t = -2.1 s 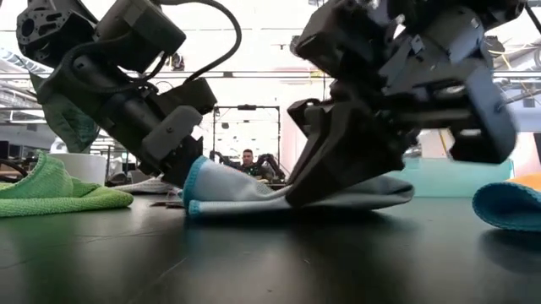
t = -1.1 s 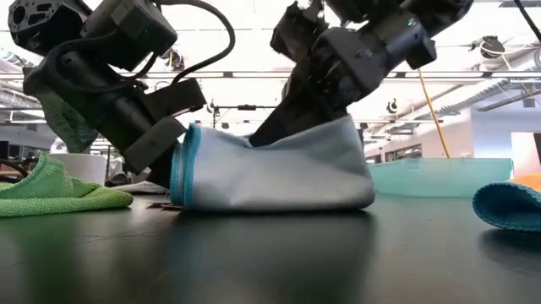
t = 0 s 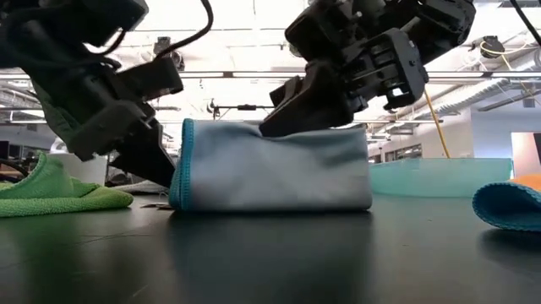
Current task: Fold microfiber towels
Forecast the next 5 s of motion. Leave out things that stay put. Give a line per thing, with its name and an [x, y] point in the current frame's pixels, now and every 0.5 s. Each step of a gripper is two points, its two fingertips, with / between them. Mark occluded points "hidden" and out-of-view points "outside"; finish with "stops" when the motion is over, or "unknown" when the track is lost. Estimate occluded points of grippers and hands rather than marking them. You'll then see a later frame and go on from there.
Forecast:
light blue microfiber towel: [272, 168] [255, 166] [259, 177] [262, 188] [264, 189] [260, 191] [277, 193] [285, 186] [282, 192] [286, 192] [277, 192]
left gripper: [181, 190]/[183, 186] [191, 193]/[193, 187] [191, 165]/[193, 160] [193, 158]/[196, 153] [210, 148]/[213, 144] [220, 142]/[223, 136] [216, 191]/[220, 186] [242, 164]/[246, 159] [238, 186]/[243, 180] [238, 180]/[243, 175] [239, 179]/[243, 174]
right gripper: [262, 133]/[260, 127] [242, 131]/[239, 126] [244, 153]/[241, 149] [247, 178]/[244, 174] [249, 182]/[247, 177] [263, 157]/[260, 155] [308, 187]/[304, 183] [301, 156]/[298, 152] [312, 176]/[309, 172] [321, 176]/[318, 172] [331, 185]/[326, 181]

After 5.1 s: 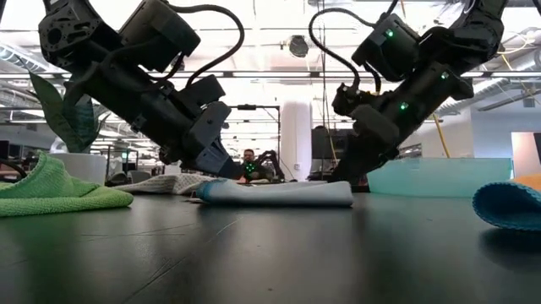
light blue microfiber towel: [276, 193] [279, 191] [284, 183] [289, 171] [281, 191] [286, 193] [298, 193] [318, 194] [318, 194] [315, 194] [311, 194]
left gripper: [239, 179]/[243, 174] [242, 178]/[245, 173] [251, 163]/[254, 158] [265, 139]/[268, 133] [257, 152]/[261, 147] [252, 179]/[256, 174] [227, 197]/[230, 192] [218, 190]/[223, 185] [218, 193]/[223, 188] [223, 201]/[227, 196] [223, 200]/[227, 195]
right gripper: [333, 187]/[328, 182] [340, 175]/[336, 172] [332, 153]/[328, 148] [314, 122]/[310, 117] [332, 181]/[329, 177] [349, 188]/[344, 183] [340, 160]/[336, 155] [308, 139]/[304, 135] [264, 170]/[260, 164] [248, 182]/[245, 177] [247, 177]/[244, 173]

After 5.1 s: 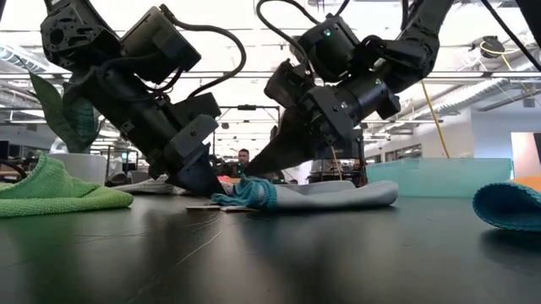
light blue microfiber towel: [310, 194] [310, 194] [310, 195] [313, 195] [309, 192] [306, 191] [302, 188] [295, 180] [294, 175] [297, 179] [299, 184]
left gripper: [223, 200]/[227, 195] [205, 199]/[210, 194] [218, 189]/[223, 184] [223, 193]/[227, 188] [230, 198]/[234, 193] [233, 197]/[237, 192] [234, 193]/[238, 188] [239, 187]/[242, 182] [244, 181]/[248, 174] [251, 185]/[254, 176] [258, 189]/[260, 179]
right gripper: [247, 177]/[243, 172] [248, 179]/[245, 175] [252, 186]/[248, 182] [260, 187]/[252, 182] [257, 175]/[250, 169] [252, 169]/[247, 163] [248, 162]/[245, 157] [251, 140]/[248, 136] [255, 131]/[251, 126] [254, 142]/[250, 136] [254, 153]/[248, 146]

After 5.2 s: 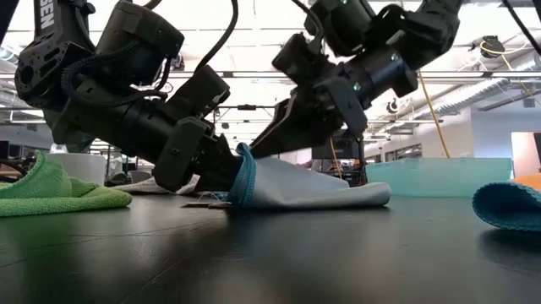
light blue microfiber towel: [300, 186] [295, 179] [292, 179] [292, 185] [292, 185] [292, 186] [293, 181] [295, 170] [300, 174] [301, 187] [299, 187]
left gripper: [260, 191]/[262, 180] [259, 192]/[261, 180] [259, 193]/[260, 181] [259, 193]/[260, 181] [258, 193]/[261, 181] [256, 194]/[262, 181] [247, 185]/[252, 175] [224, 190]/[228, 184] [227, 200]/[231, 193] [225, 199]/[229, 193] [216, 177]/[221, 171]
right gripper: [254, 158]/[248, 149] [253, 140]/[249, 134] [249, 141]/[246, 135] [253, 160]/[246, 152] [273, 168]/[253, 152] [271, 173]/[259, 164] [272, 165]/[268, 158] [280, 146]/[278, 139] [271, 151]/[270, 145] [256, 177]/[254, 171] [259, 182]/[256, 177]

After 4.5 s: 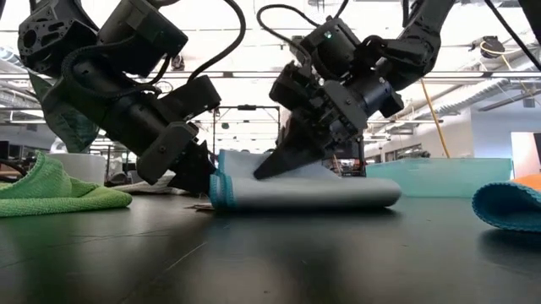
light blue microfiber towel: [301, 187] [299, 187] [302, 179] [304, 171] [309, 172] [318, 185] [321, 191] [323, 191] [334, 189] [359, 169] [391, 141]
left gripper: [225, 199]/[229, 193] [216, 177]/[221, 171] [219, 177]/[224, 171] [222, 177]/[226, 172] [225, 176]/[229, 171] [227, 174]/[232, 168] [230, 169]/[234, 164] [233, 164]/[237, 159] stops
right gripper: [256, 177]/[254, 171] [259, 182]/[256, 177] [271, 166]/[268, 161] [283, 151]/[280, 145] [294, 152]/[292, 146] [304, 178]/[302, 173] [316, 189]/[313, 183] [327, 188]/[324, 183] [333, 186]/[330, 180] [353, 160]/[350, 155] [380, 125]/[378, 120]

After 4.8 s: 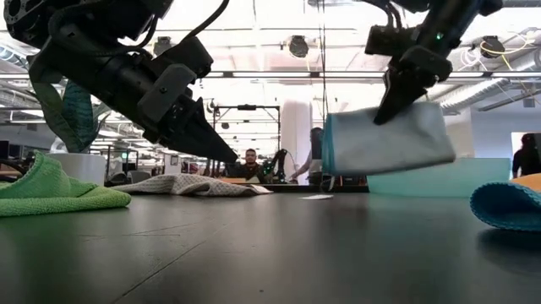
light blue microfiber towel: [387, 140] [396, 141] [405, 142] [416, 157] [423, 171] [425, 172] [427, 173] [426, 177] [422, 178] stops
right gripper: [378, 123]/[375, 118] [384, 128]/[382, 123] [390, 132]/[389, 127] [401, 151]/[399, 146] [412, 168]/[408, 165] [416, 171]/[411, 168] [416, 171]/[411, 169] [401, 164]/[399, 161] [390, 175]/[400, 175] [414, 162]/[418, 160] [418, 166]/[422, 164]

